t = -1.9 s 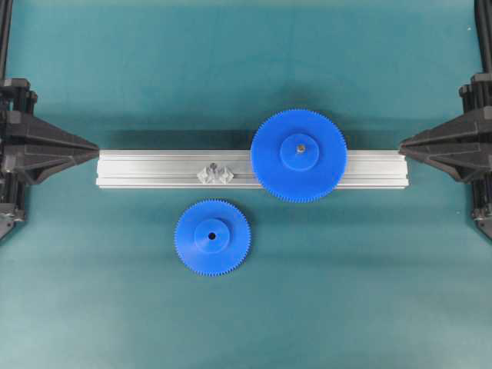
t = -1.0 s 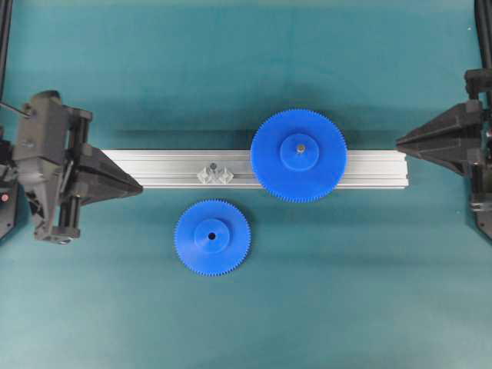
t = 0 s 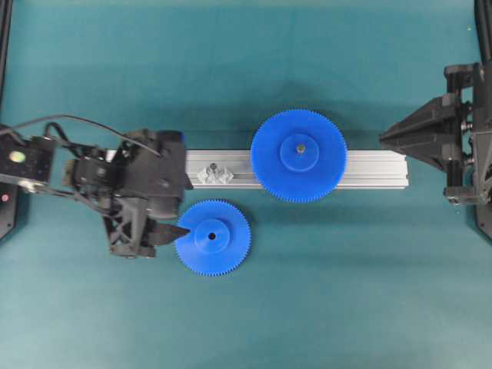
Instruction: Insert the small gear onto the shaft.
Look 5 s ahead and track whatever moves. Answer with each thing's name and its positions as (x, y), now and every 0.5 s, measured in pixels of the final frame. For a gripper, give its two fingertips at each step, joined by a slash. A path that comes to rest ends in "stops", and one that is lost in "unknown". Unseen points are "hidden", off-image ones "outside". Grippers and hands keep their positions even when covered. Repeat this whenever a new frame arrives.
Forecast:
small blue gear: (212, 238) (212, 238) (212, 238) (212, 238) (212, 238) (212, 238) (212, 238) (210, 238) (203, 235) (212, 206) (210, 163)
robot's left gripper: (197, 184)/(192, 239) (213, 198)/(210, 250) (219, 211)/(217, 260) (221, 212)/(219, 260) (220, 213)/(219, 261) (221, 214)/(219, 261) (221, 214)/(219, 261) (216, 220)/(214, 258) (214, 217)/(210, 256) (230, 183)/(225, 226) (215, 139)/(213, 183)
robot's right gripper: (383, 149)/(383, 132) (391, 155)/(392, 138) (402, 157)/(402, 141) (404, 157)/(404, 141) (406, 157)/(407, 141) (408, 158)/(408, 142) (408, 158)/(409, 142) (409, 158)/(410, 143) (412, 157)/(412, 142) (414, 157)/(415, 142) (416, 157)/(416, 141)

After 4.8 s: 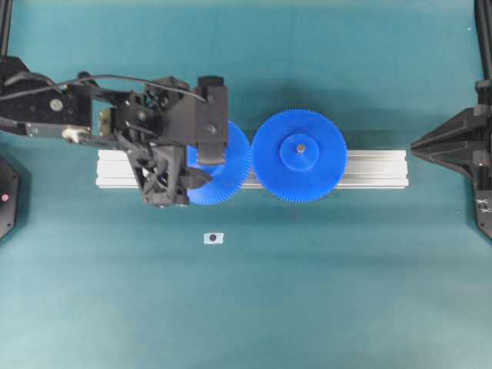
small blue gear: (210, 162) (211, 163) (213, 164) (214, 165) (213, 165) (213, 165) (215, 171) stops
robot's left gripper: (216, 138)/(215, 182) (215, 143)/(214, 184) (223, 145)/(223, 185) (222, 143)/(222, 183) (218, 142)/(218, 183) (222, 140)/(222, 182) (229, 138)/(229, 187) (230, 132)/(230, 183) (221, 127)/(222, 179) (199, 133)/(198, 187) (169, 131)/(170, 186)

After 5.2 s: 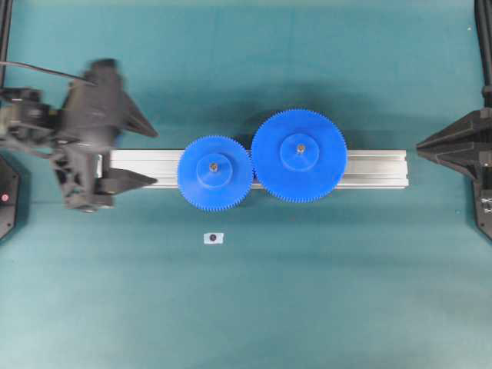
robot's left gripper: (159, 129)/(160, 184) (139, 133)/(139, 188) (134, 134)/(135, 189) (133, 135)/(134, 190) (132, 139)/(133, 193) (132, 140)/(132, 194) (132, 141)/(132, 195) (130, 142)/(130, 196) (129, 143)/(129, 196) (129, 144)/(129, 197) (133, 143)/(133, 196)

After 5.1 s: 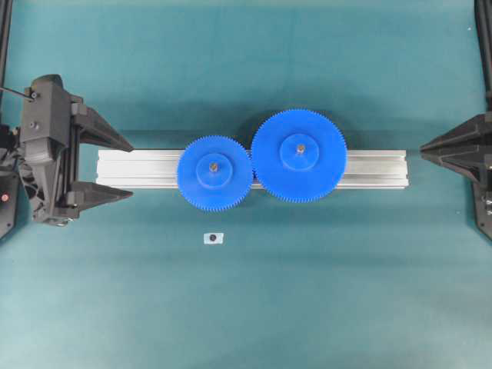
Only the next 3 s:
robot's left gripper: (133, 143)/(133, 197) (133, 144)/(132, 197) (133, 144)/(133, 197) (125, 145)/(125, 198) stops

